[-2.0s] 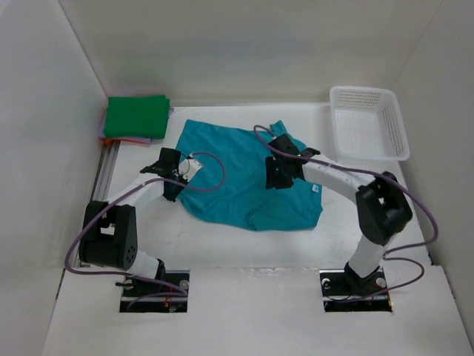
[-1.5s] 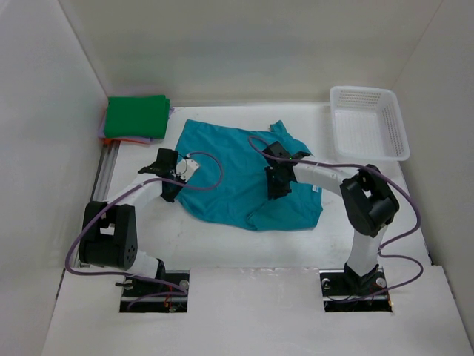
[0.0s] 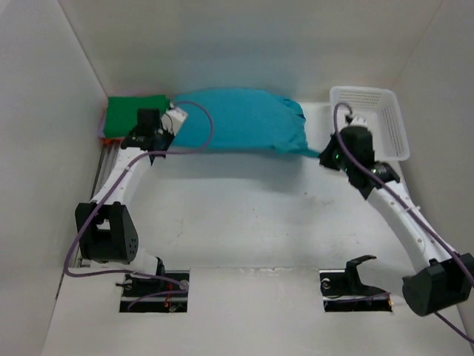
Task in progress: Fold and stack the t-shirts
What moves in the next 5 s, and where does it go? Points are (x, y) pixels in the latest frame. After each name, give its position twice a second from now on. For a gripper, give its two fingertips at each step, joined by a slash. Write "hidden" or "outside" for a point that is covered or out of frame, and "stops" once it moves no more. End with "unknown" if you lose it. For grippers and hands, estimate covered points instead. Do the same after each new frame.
teal t-shirt: (237, 123) (241, 157) (242, 177) (241, 173) (241, 171) (241, 171) stops
robot's left gripper: (160, 145)/(163, 147) (163, 199)/(165, 201) (162, 189)/(164, 191) (158, 193)/(161, 195) (158, 193)/(161, 194) (150, 185)/(160, 193) (156, 198)/(166, 210) (161, 196)/(163, 198) stops
robot's right gripper: (320, 154)/(320, 154) (310, 205)/(310, 205) (305, 184)/(305, 184) (305, 171)/(305, 171) (302, 168)/(302, 168) (303, 162)/(309, 163) (305, 206)/(314, 210) (309, 206)/(309, 206) (311, 193)/(316, 196) (317, 198)/(324, 203) (308, 207)/(316, 213)

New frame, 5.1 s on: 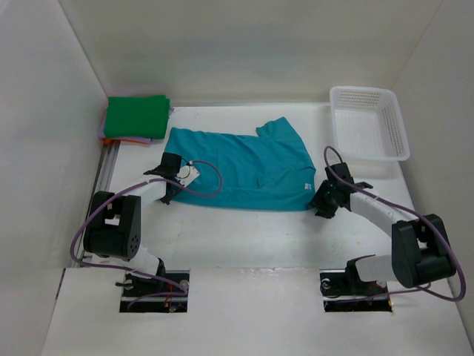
teal t-shirt: (242, 168) (242, 166) (242, 170) (241, 177) (241, 183) (240, 190) stops
robot's left gripper: (161, 196)/(163, 198) (161, 196)/(163, 198) (161, 203)/(163, 205) (154, 220)/(162, 231) (156, 199)/(167, 208) (160, 213)/(162, 215) (155, 207)/(163, 213) (144, 151)/(160, 157) (156, 151)/(170, 152) (162, 153)/(173, 154) (173, 158)/(174, 158)
robot's right gripper: (308, 207)/(316, 213) (313, 201)/(319, 206) (318, 207)/(318, 207) (323, 223)/(328, 227) (322, 218)/(326, 221) (309, 217)/(312, 219) (307, 219)/(310, 221) (288, 140)/(299, 143) (280, 129)/(291, 131) (285, 138)/(285, 138) (282, 144)/(282, 144)

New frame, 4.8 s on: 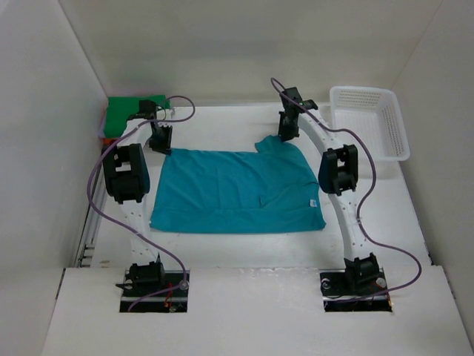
teal t-shirt: (240, 190) (240, 192) (237, 201) (236, 203) stops
robot's left gripper: (169, 154)/(172, 154) (171, 157)/(173, 158) (164, 180)/(165, 181) (159, 178)/(161, 179) (144, 184)/(152, 188) (155, 176)/(165, 183) (155, 180)/(165, 185) (160, 173)/(170, 179) (238, 170)/(244, 185) (258, 191)/(262, 207) (262, 197)/(264, 207)
robot's right gripper: (283, 141)/(283, 141) (286, 139)/(286, 139) (299, 186)/(299, 186) (298, 189)/(298, 189) (298, 191)/(303, 193) (270, 171)/(270, 171) (265, 202)/(265, 202) (270, 186)/(270, 186) (292, 196)/(292, 196) (296, 197)/(298, 197) (291, 197)/(294, 198)

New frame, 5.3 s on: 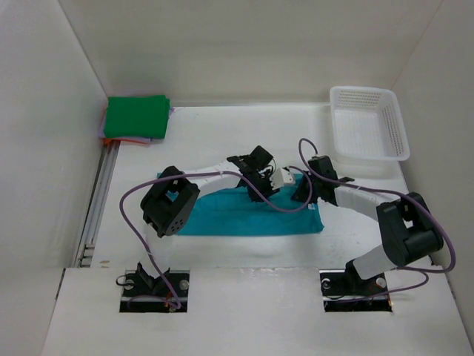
robot's left gripper: (263, 196)/(264, 201) (259, 195)/(260, 198) (254, 199)/(255, 205) (245, 189)/(247, 200) (242, 188)/(245, 201) (242, 187)/(247, 201) (222, 170)/(230, 183) (169, 156)/(182, 165) (168, 168)/(174, 172) (164, 168)/(169, 171) (158, 165)/(168, 171)
robot's right gripper: (292, 197)/(292, 197) (297, 201)/(297, 201) (295, 212)/(297, 213) (295, 203)/(295, 203) (282, 191)/(282, 191) (274, 208)/(274, 208) (274, 214)/(274, 214) (311, 210)/(319, 216) (316, 228)/(316, 228) (319, 241)/(322, 243) (303, 192)/(314, 199)

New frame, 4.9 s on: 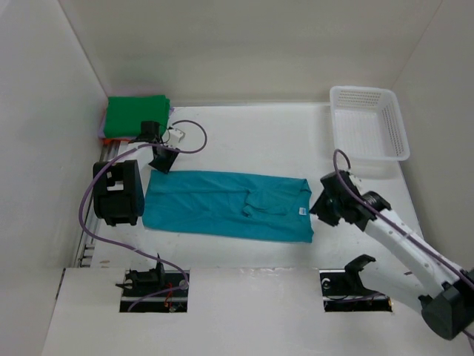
teal t-shirt: (227, 205) (226, 207) (226, 202) (227, 185) (227, 184) (226, 183) (226, 182) (228, 178) (237, 174) (240, 176) (242, 180)
robot's left gripper: (160, 166)/(169, 171) (154, 169)/(166, 176) (145, 177)/(158, 183) (135, 182)/(150, 186) (142, 186)/(156, 190) (147, 191)/(160, 196) (148, 191)/(161, 196) (163, 194)/(175, 200) (181, 203)/(191, 208) (185, 211)/(194, 215) (191, 219)/(200, 224)
robot's right gripper: (310, 211)/(319, 216) (300, 180)/(311, 185) (301, 179)/(301, 179) (278, 123)/(281, 124) (302, 138)/(312, 142) (297, 153)/(307, 158) (299, 151)/(299, 151) (292, 131)/(292, 131) (293, 127)/(302, 133) (264, 180)/(273, 184) (243, 240)/(252, 244)

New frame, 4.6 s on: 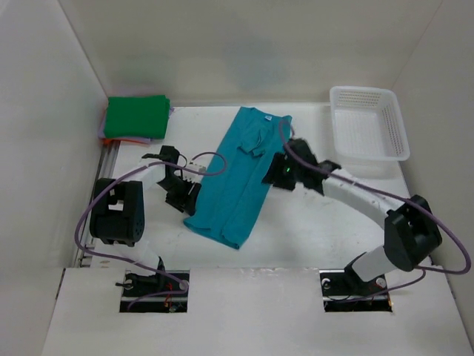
teal t-shirt: (240, 177) (242, 181) (243, 182) (247, 184) (248, 185) (247, 185) (245, 188) (243, 191) (243, 190) (243, 176) (244, 167)
robot's left gripper: (185, 211)/(194, 215) (191, 219)/(200, 224) (190, 212)/(201, 219) (206, 224)/(204, 241) (217, 241)/(208, 257) (222, 243)/(219, 247) (214, 250)/(213, 252) (210, 255)/(209, 257) (213, 234)/(213, 237) (220, 172)/(221, 174) (221, 155)/(222, 158)
robot's right gripper: (263, 181)/(273, 184) (243, 240)/(252, 244) (253, 248)/(253, 248) (277, 245)/(277, 245) (272, 252)/(279, 256) (275, 249)/(282, 253) (270, 248)/(276, 252) (263, 263)/(263, 263) (257, 244)/(257, 244) (264, 179)/(264, 179) (268, 166)/(268, 166)

